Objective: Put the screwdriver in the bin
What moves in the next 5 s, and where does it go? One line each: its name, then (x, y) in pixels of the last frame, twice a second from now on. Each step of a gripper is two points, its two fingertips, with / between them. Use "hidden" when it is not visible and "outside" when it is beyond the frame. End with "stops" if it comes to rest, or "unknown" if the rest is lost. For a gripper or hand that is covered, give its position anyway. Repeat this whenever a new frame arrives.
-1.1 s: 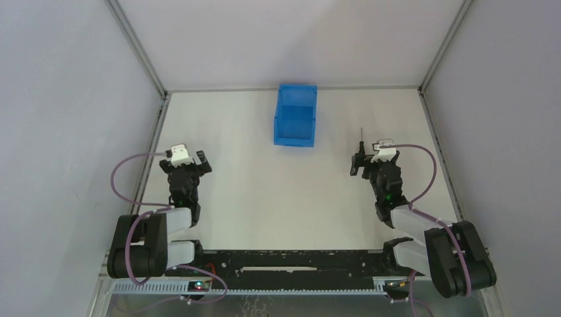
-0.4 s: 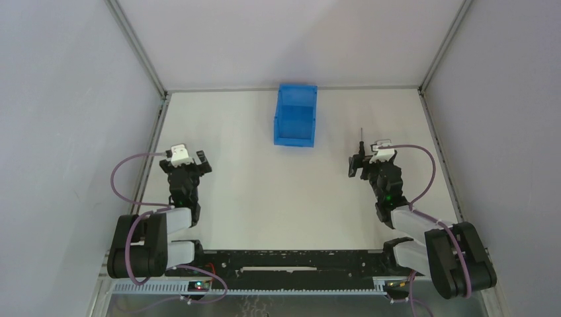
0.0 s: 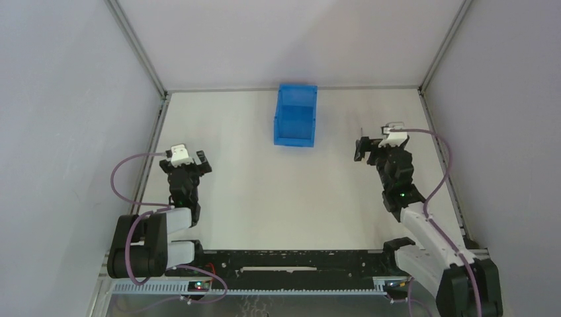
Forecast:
black and yellow screwdriver: (361, 145) (361, 145) (361, 145) (361, 145) (361, 145) (361, 145) (361, 145) (364, 137) (369, 121) (370, 104) (354, 99)
right gripper: (357, 160)/(371, 164) (372, 138)/(388, 143) (377, 134)/(393, 138) (371, 135)/(387, 138) (362, 136)/(377, 138) (356, 143)/(369, 146) (357, 150)/(366, 152) (360, 145)/(367, 146) (366, 132)/(372, 133) (365, 119)/(372, 120) (349, 116)/(356, 117)

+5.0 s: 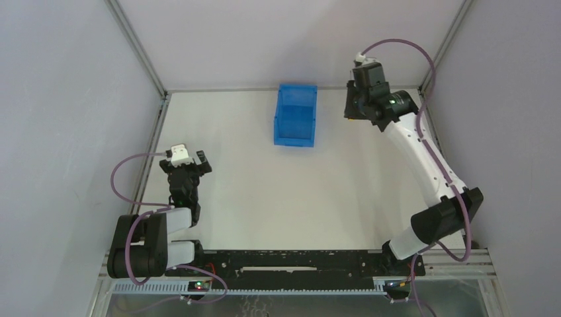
black and yellow screwdriver: (352, 98) (309, 96) (294, 102) (294, 116) (295, 122) stops
right gripper: (348, 116)/(355, 116) (306, 112)/(313, 112) (292, 115)/(299, 115) (291, 126)/(298, 126) (291, 131)/(300, 131) (286, 130)/(300, 130) (284, 118)/(299, 118) (281, 102)/(298, 102) (298, 105)/(315, 104) (348, 105)/(365, 106) (373, 113)/(390, 116)

